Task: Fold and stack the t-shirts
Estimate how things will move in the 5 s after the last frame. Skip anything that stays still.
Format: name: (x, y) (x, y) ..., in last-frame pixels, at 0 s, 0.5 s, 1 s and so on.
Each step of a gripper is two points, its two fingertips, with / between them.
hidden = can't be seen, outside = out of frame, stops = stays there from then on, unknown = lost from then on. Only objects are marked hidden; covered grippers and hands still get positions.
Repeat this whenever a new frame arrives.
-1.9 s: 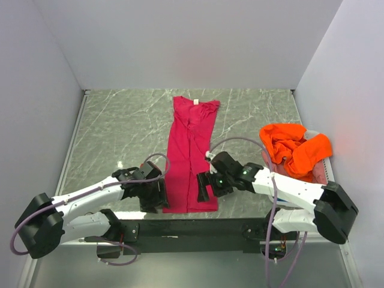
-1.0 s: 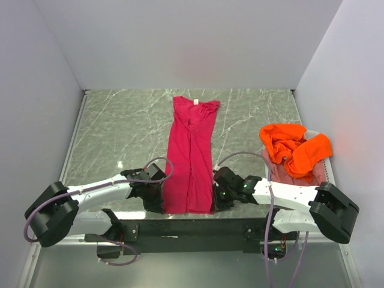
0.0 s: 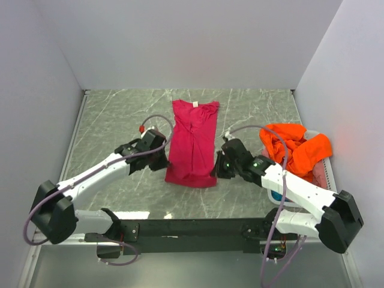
crimson t-shirt: (193, 145) (193, 136) (193, 135) (194, 135) (194, 134) (194, 134) (194, 134) (194, 134) (194, 134) (192, 140) (189, 153)
robot's left gripper: (169, 165)/(169, 165) (167, 133)/(167, 133) (171, 126)/(171, 126) (169, 122)/(182, 118) (152, 138)/(170, 131) (139, 160)/(156, 148) (148, 159)/(164, 148) (164, 162)/(170, 159) (168, 162)/(168, 162) (168, 168)/(168, 168) (162, 178)/(162, 178)
robot's right gripper: (211, 175)/(211, 175) (211, 142)/(211, 142) (211, 136)/(211, 136) (208, 128)/(216, 130) (187, 139)/(201, 140) (175, 131)/(188, 133) (187, 121)/(201, 124) (211, 152)/(225, 158) (212, 162)/(221, 167) (210, 171)/(210, 171) (215, 187)/(215, 187)

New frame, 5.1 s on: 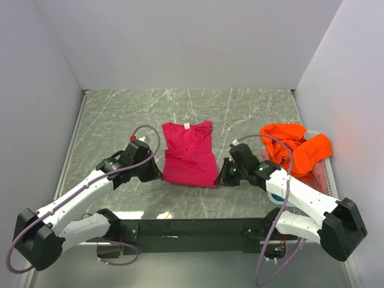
crimson t-shirt: (189, 155) (188, 143) (187, 139) (187, 133) (188, 134) (189, 134) (189, 134) (184, 135) (161, 135) (136, 120) (122, 114)
robot's left gripper: (162, 176)/(162, 176) (159, 145)/(159, 145) (157, 122)/(157, 122) (159, 111)/(159, 111) (150, 115)/(166, 106) (157, 133)/(173, 125) (167, 133)/(172, 131) (164, 133)/(164, 133) (140, 132)/(140, 132) (116, 112)/(116, 112) (99, 109)/(99, 109)
robot's right gripper: (215, 183)/(215, 183) (214, 150)/(214, 150) (212, 128)/(212, 128) (210, 117)/(210, 117) (206, 106)/(218, 113) (216, 125)/(230, 132) (223, 136)/(237, 142) (229, 140)/(245, 145) (232, 141)/(248, 146) (236, 140)/(253, 145) (239, 140)/(256, 145)

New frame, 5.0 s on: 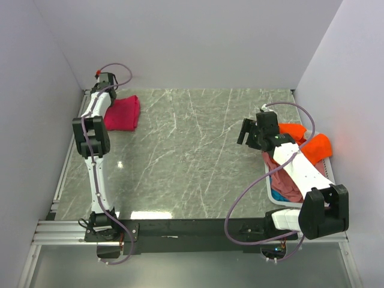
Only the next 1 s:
robot's left gripper: (98, 109)/(98, 109) (82, 105)/(100, 104) (110, 86)/(132, 79)
robot's right gripper: (239, 140)/(256, 145) (240, 138)/(257, 143) (242, 131)/(259, 137)

